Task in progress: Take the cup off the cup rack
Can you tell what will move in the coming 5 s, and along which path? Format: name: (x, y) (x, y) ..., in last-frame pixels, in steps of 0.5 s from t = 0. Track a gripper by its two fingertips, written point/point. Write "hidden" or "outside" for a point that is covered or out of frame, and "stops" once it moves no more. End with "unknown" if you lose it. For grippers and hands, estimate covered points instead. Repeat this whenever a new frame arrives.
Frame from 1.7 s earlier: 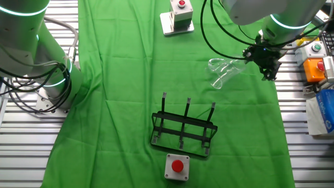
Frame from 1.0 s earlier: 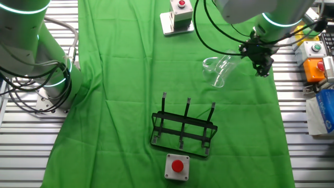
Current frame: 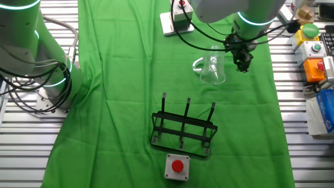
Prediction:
gripper: (227, 52)/(238, 69) (226, 51)/(237, 68) (234, 57)/(243, 70) (241, 61)/(249, 76) (238, 61)/(247, 82) (232, 60)/(238, 82) (225, 58)/(229, 81) (223, 58)/(225, 75) stops

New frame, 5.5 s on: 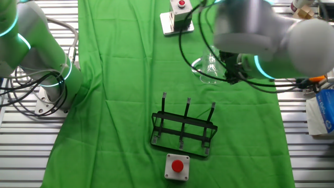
gripper: (221, 58)/(226, 76) (221, 59)/(226, 75) (222, 58)/(225, 77) (222, 58)/(224, 77) (222, 58)/(224, 77) (222, 58)/(224, 77) (222, 58)/(224, 77) (224, 55)/(227, 72) (223, 55)/(230, 70) (222, 59)/(230, 73) (223, 61)/(229, 77)

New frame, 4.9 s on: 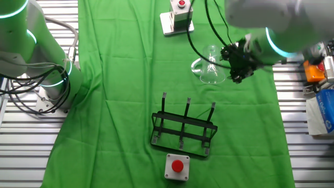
clear plastic cup with handle: (211, 65) (211, 65) (211, 65) (211, 65) (211, 65) (207, 73) (210, 76) (220, 73) (228, 70) (235, 68) (239, 67)
gripper: (223, 61)/(229, 77) (223, 63)/(226, 79) (219, 64)/(222, 79) (217, 64)/(220, 79) (218, 62)/(219, 78) (222, 62)/(222, 73) (224, 64)/(225, 66) (232, 56)/(232, 57) (237, 50)/(238, 51) (241, 48)/(242, 49) (243, 47)/(244, 48)

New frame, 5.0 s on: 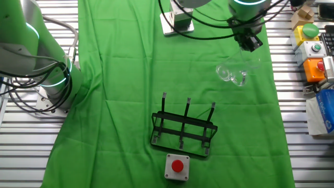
clear plastic cup with handle: (239, 67) (236, 68) (233, 69) (232, 69) (232, 70) (233, 72) (234, 75) (234, 76) (238, 75) (243, 75) (249, 75)
gripper: (243, 47)/(244, 48) (240, 49)/(241, 49) (236, 50)/(236, 51) (235, 50)/(235, 51) (234, 51)/(234, 51) (230, 48)/(236, 55) (227, 49)/(233, 57) (224, 54)/(231, 62) (227, 55)/(234, 63) (230, 54)/(237, 62) (237, 53)/(244, 61)

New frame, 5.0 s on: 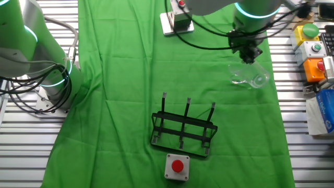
clear plastic cup with handle: (249, 75) (252, 74) (255, 73) (257, 73) (259, 73) (260, 73) (261, 74) (261, 75) stops
gripper: (237, 53)/(244, 61) (242, 52)/(249, 60) (249, 51)/(257, 59) (255, 51)/(264, 58) (253, 54)/(263, 59) (253, 57)/(264, 62) (255, 62)/(267, 66) (257, 63)/(268, 66) (255, 63)/(271, 66) stops

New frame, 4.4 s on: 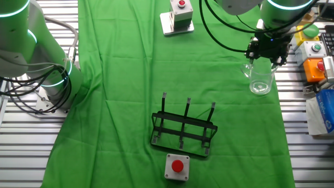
gripper: (254, 62)/(271, 66) (254, 61)/(271, 67) (254, 61)/(271, 68) (261, 67)/(275, 72) (264, 67)/(275, 72) (267, 57)/(281, 63) (252, 46)/(266, 56) (238, 44)/(246, 52) (237, 44)/(244, 52) stops

